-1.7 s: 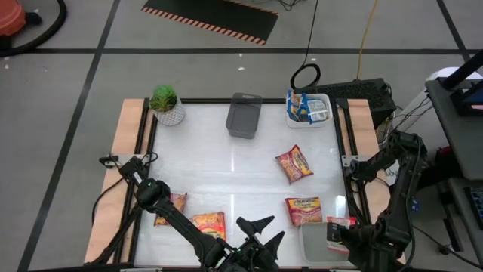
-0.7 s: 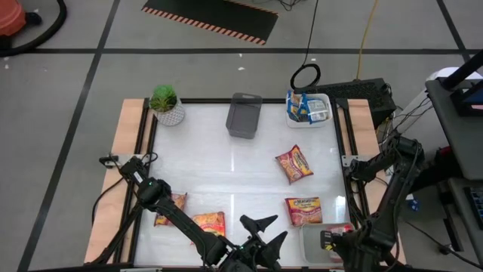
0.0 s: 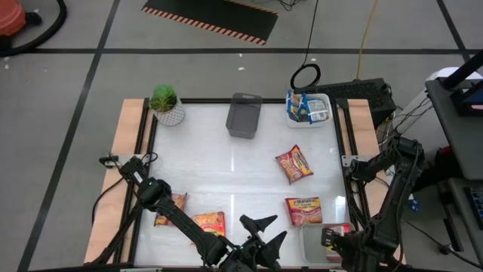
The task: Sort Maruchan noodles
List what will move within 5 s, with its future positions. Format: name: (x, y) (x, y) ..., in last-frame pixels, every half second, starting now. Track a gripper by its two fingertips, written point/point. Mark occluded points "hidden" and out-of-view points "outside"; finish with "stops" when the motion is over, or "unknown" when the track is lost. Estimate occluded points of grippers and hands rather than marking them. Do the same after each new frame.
robot's left gripper: (277, 215)/(286, 230) (276, 214)/(285, 229) (276, 219)/(285, 237) (255, 230)/(262, 250) (220, 216)/(233, 228) (193, 234)/(206, 243) (186, 242)/(198, 253) (182, 239)/(193, 250) (186, 233)/(196, 244) (191, 228)/(201, 238) (203, 234)/(204, 236)
robot's right gripper: (348, 251)/(338, 248) (362, 270)/(351, 262) outside outside/(309, 268) (319, 270)/(313, 260) (324, 270)/(317, 261) (324, 268)/(317, 259) (323, 269)/(317, 260) (323, 269)/(317, 260) (323, 270)/(316, 263) outside/(311, 264)

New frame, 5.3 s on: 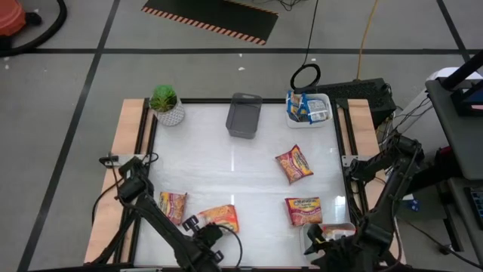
orange Maruchan noodle packet: (219, 221) (228, 218) (251, 224) (271, 236) (272, 230) (272, 234) (275, 244) (273, 249) (272, 251) (274, 252) (278, 255)
robot's left gripper: (208, 232)/(209, 232) (218, 230)/(218, 230) (238, 238)/(238, 238) (262, 250)/(263, 251) (264, 247)/(264, 249) (262, 250)/(262, 251) (266, 262)/(266, 263) (265, 267)/(265, 269) (266, 270)/outside stops
robot's right gripper: (312, 263)/(306, 255) (305, 267)/(299, 259) (301, 266)/(296, 258) (299, 258)/(297, 249) (302, 260)/(300, 249) (307, 259)/(307, 248) (303, 265)/(300, 253) (297, 261)/(294, 247) (291, 259)/(287, 242) (291, 267)/(284, 249) outside/(281, 261)

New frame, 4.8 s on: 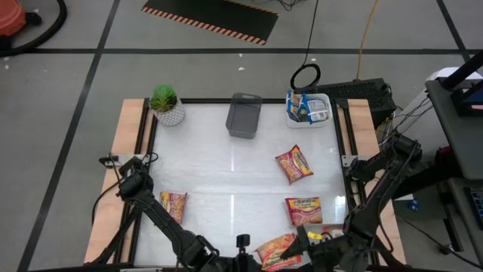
orange Maruchan noodle packet: (278, 252) (278, 260) (279, 261) (279, 261) (295, 260) (310, 259) (326, 258) (330, 252) (333, 247) (334, 244) (336, 242)
robot's left gripper: (268, 270)/(268, 270) outside outside outside outside (265, 269)/outside (261, 264)/outside stops
robot's right gripper: outside/(281, 258) outside/(281, 264) outside/(281, 264) outside/(282, 265) (287, 270)/(284, 265) (306, 270)/(301, 264) (335, 269)/(329, 262) (335, 262)/(330, 256) (338, 252)/(333, 247) (338, 244)/(333, 240) (339, 243)/(334, 239)

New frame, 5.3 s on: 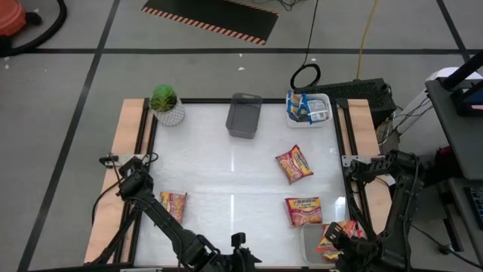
orange Maruchan noodle packet: (337, 240) (326, 240) (322, 240) stops
dark pink Maruchan noodle packet: (294, 164) (294, 164) (294, 164) (294, 164) (294, 164) (294, 164) (294, 164) (294, 164) (293, 164) (288, 165) (282, 166)
robot's left gripper: (262, 262)/outside (262, 262)/outside (262, 261)/outside (261, 249)/(262, 260) (259, 242)/(258, 252) (256, 223)/(256, 232) (252, 214)/(251, 223) (241, 197)/(241, 205) (239, 180)/(238, 187) (228, 168)/(228, 175) (235, 170)/(235, 178)
robot's right gripper: (340, 244)/(335, 240) (340, 250)/(332, 243) (336, 252)/(329, 240) (314, 216)/(313, 204) (308, 187)/(308, 179) (310, 184)/(311, 175) (309, 178)/(311, 169) (310, 175)/(311, 167) (307, 174)/(309, 166) (305, 176)/(307, 170) (297, 174)/(297, 173)

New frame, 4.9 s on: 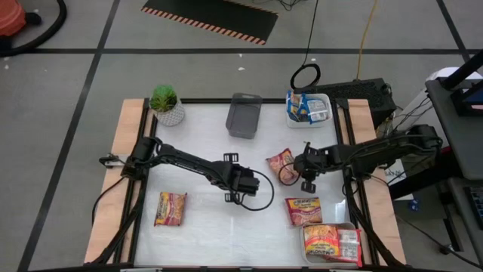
dark pink Maruchan noodle packet: (285, 166) (272, 164) (270, 163) (268, 164) (266, 164) (266, 166) (267, 170) (267, 172) (267, 172) (269, 174) (272, 181)
robot's left gripper: (234, 170)/(234, 178) (242, 171)/(242, 179) (250, 172)/(250, 179) (253, 172)/(253, 179) (255, 168)/(256, 181) (260, 163)/(261, 177) (263, 170)/(262, 180) (264, 172)/(263, 179) (263, 172)/(262, 179) (263, 172)/(262, 179) (264, 176)/(264, 180)
robot's right gripper: (300, 174)/(300, 174) (288, 172)/(289, 171) (285, 173)/(285, 173) (282, 174)/(282, 173) (281, 174)/(281, 173) (281, 176)/(281, 176) (281, 177)/(281, 177) (281, 178)/(281, 177) (281, 177)/(281, 175) (281, 175)/(281, 170) (290, 169)/(289, 163)

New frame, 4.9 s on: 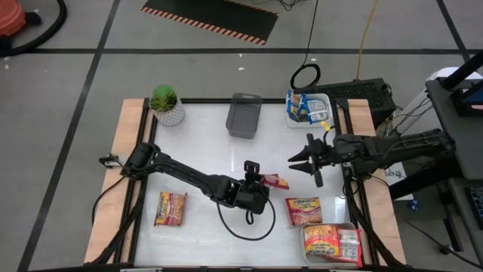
dark pink Maruchan noodle packet: (272, 181) (274, 179) (265, 172) (257, 165) (243, 174) (238, 176) (240, 174) (242, 172) (243, 170) stops
robot's left gripper: (264, 174)/(263, 181) (264, 176)/(264, 179) (265, 175)/(265, 175) (264, 157)/(264, 157) (258, 156)/(258, 156) (234, 153)/(234, 153) (227, 153)/(227, 153) (228, 156)/(228, 156) (230, 161)/(230, 161) (229, 164)/(229, 164) (229, 160)/(229, 160)
robot's right gripper: (288, 167)/(288, 162) (291, 171)/(290, 166) (291, 171)/(290, 166) (290, 170)/(289, 164) (287, 173)/(287, 168) (266, 177)/(268, 170) (257, 177)/(260, 169) (253, 173)/(256, 165) (252, 169)/(252, 169) (262, 170)/(263, 168) (254, 180)/(258, 170)

